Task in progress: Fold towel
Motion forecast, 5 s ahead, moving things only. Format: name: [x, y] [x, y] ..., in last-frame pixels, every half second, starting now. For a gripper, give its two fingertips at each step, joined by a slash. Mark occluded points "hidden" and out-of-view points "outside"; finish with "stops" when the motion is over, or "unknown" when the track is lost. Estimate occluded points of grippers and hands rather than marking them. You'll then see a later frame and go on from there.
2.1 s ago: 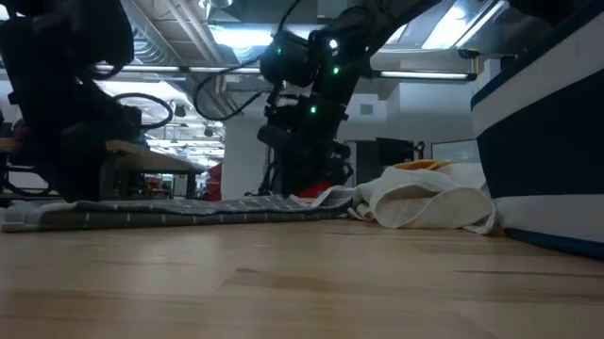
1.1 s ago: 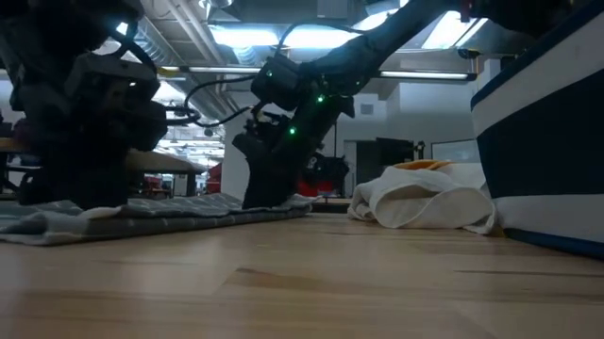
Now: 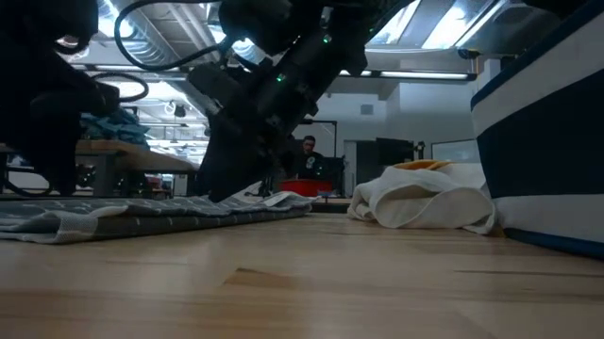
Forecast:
robot's left gripper: [69, 195]/[69, 195] [51, 215]/[51, 215] [7, 221]/[7, 221] [63, 192]/[63, 192] [80, 185]/[74, 182] [62, 163]/[26, 139] outside outside outside outside outside
robot's right gripper: [195, 191]/[210, 198] [195, 221]/[212, 224] [254, 246]/[267, 245] [273, 201]/[281, 201] [293, 185]/[298, 192] [286, 181]/[292, 189] [269, 181]/[282, 186] [293, 168]/[294, 183] [294, 179]/[291, 181] [277, 197]/[274, 195] [283, 243]/[278, 232]

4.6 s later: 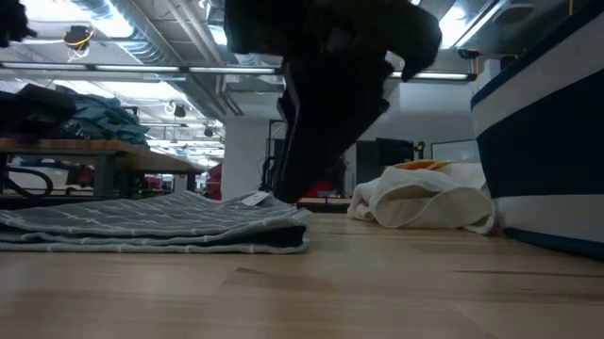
gray checked towel: [146, 224] [146, 225] [146, 226] [146, 228] [146, 228] [148, 228] [149, 228] [151, 225] [157, 199] [166, 166] [186, 159]
robot's left gripper: outside outside outside outside outside [29, 236]/outside [30, 237]/outside [20, 240]/outside [5, 208]/[3, 208] [49, 85]/[48, 85] [143, 95]/[143, 95]
robot's right gripper: [281, 209]/[278, 204] [283, 243]/[278, 232] [278, 227]/[272, 220] [267, 200]/[263, 198] [274, 227]/[266, 214] [283, 259]/[275, 245] [276, 280]/[272, 259] [266, 275]/[265, 261] [260, 249]/[260, 248] [233, 118]/[234, 118] [271, 113]/[272, 113]

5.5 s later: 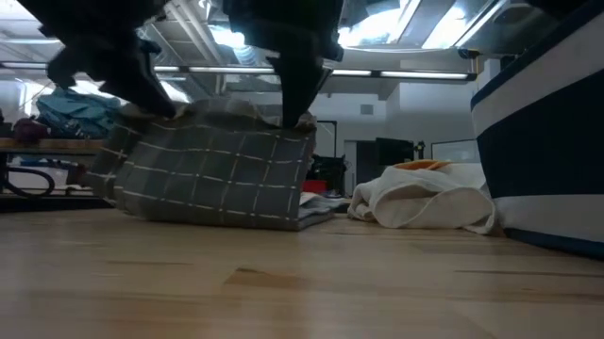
gray checked towel: [213, 168] [229, 169] [243, 161] [232, 144] [196, 120] [186, 119] [201, 130] [217, 148] [229, 168] [231, 184] [231, 189]
robot's left gripper: [176, 115]/[176, 115] [196, 115]/[196, 115] [207, 103]/[207, 103] [199, 81]/[199, 81] [115, 17]/[115, 17] outside [173, 30]/[173, 30] [186, 79]/[186, 79] [200, 110]/[200, 110] [203, 137]/[203, 137] [210, 147]/[210, 147]
robot's right gripper: [291, 128]/[291, 128] [297, 134]/[297, 134] [306, 114]/[306, 114] [299, 90]/[299, 90] [225, 5]/[225, 5] outside [281, 11]/[281, 11] [305, 55]/[305, 55] [315, 99]/[315, 99] [316, 130]/[316, 130] [316, 141]/[316, 141]

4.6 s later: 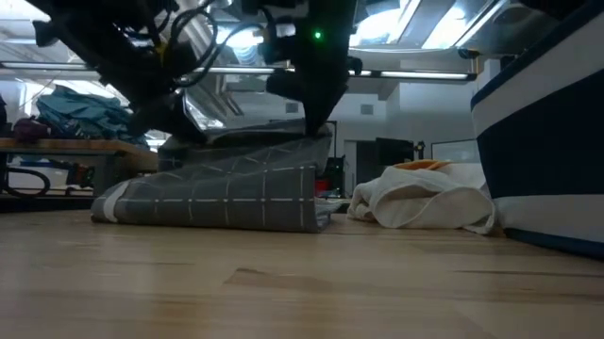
gray checked towel: [231, 186] [231, 189] [231, 190] [229, 194] [223, 202] [217, 210] stops
robot's left gripper: [202, 143]/[202, 143] [210, 147]/[210, 147] [210, 147]/[210, 147] [207, 146]/[208, 153] [178, 172]/[177, 179] [135, 202]/[125, 204] [118, 204]/[101, 206] [85, 204]/[57, 206] [55, 204]/[19, 206] [87, 177]/[56, 175] [185, 129]/[170, 131]
robot's right gripper: [315, 135]/[315, 135] [316, 141]/[316, 141] [315, 141]/[316, 141] [315, 145]/[323, 140] [314, 177]/[325, 174] [281, 163]/[296, 173] [276, 161]/[288, 169] [290, 173]/[297, 172] [293, 191]/[300, 187] [301, 183]/[310, 181] [311, 128]/[320, 126]

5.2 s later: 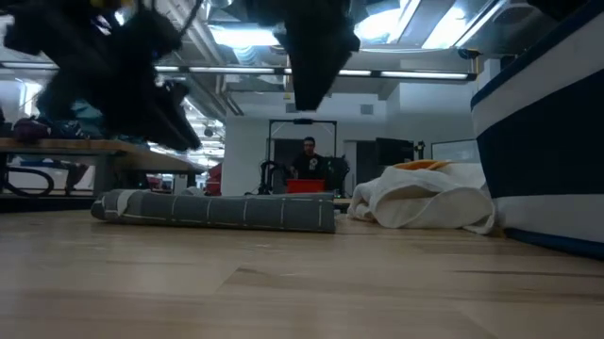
gray checked towel: [215, 211] [215, 211] [214, 209] [212, 206] [184, 204] [158, 203] [159, 203] [160, 203] [152, 203] [145, 203] [142, 202]
robot's left gripper: [201, 154]/[191, 157] [246, 179]/[245, 180] [240, 223]/[240, 223] [224, 224]/[224, 224] [180, 221]/[180, 221] [168, 215]/[168, 215] [180, 202]/[180, 202] [208, 193]/[208, 193] [168, 222]/[168, 222] [153, 219]/[153, 219] [179, 173]/[179, 174]
robot's right gripper: [299, 110]/[309, 109] [298, 94]/[308, 95] [296, 93]/[307, 94] [298, 93]/[308, 94] [303, 95]/[313, 95] [303, 95]/[312, 95] [302, 94]/[312, 95] [290, 91]/[301, 91] stops

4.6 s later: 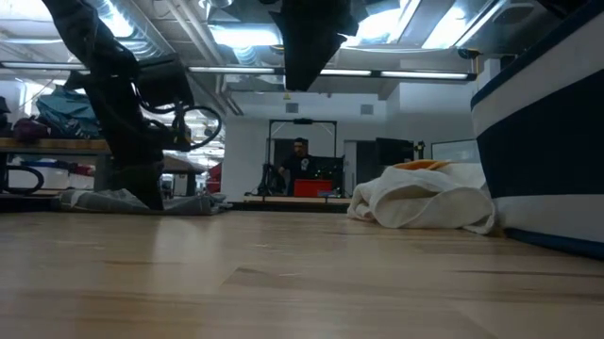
robot's left gripper: [157, 215]/[157, 215] [182, 163]/[182, 163] [172, 154]/[172, 154] [157, 164]/[157, 164] [160, 163]/[160, 163] [209, 119]/[209, 119] [233, 83]/[233, 83] [264, 87]/[264, 87] [277, 103]/[277, 102] [314, 109]/[314, 109] [324, 128]/[329, 122]
robot's right gripper: [290, 91]/[301, 91] [290, 91]/[300, 91] [267, 83]/[280, 88] outside outside outside outside [411, 46]/[413, 53] [416, 96]/[421, 101] [423, 100]/[424, 107] [432, 97]/[430, 107]

